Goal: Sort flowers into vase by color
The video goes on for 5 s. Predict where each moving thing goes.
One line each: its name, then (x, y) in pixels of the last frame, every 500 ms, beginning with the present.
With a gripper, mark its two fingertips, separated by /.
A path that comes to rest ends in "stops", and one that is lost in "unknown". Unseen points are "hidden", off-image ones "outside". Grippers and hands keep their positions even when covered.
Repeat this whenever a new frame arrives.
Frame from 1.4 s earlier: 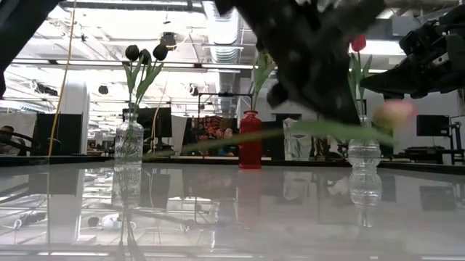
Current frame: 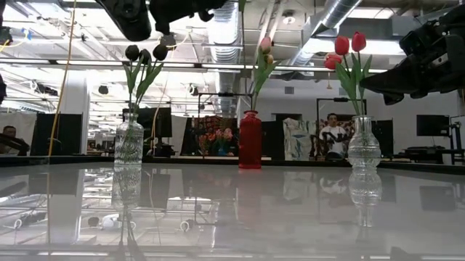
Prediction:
pink tulip with green stem: (243, 25) (242, 32) (242, 38) (244, 49) (247, 68) (247, 74) (244, 71) (243, 73) (243, 78) stops
robot's left gripper: outside outside (242, 3)/(242, 3) (247, 18)/(247, 18) (251, 52)/(256, 49) (247, 49)/(253, 45) (227, 31)/(231, 26) (239, 54)/(245, 50) (226, 67)/(235, 64) (194, 44)/(198, 39) (146, 36)/(146, 35)

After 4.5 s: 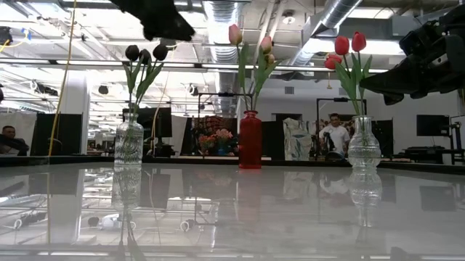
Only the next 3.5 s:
robot's left gripper: (194, 44)/(198, 39) (146, 36)/(146, 35) (122, 47)/(121, 47) (125, 59)/(125, 59) (125, 68)/(125, 68) stops

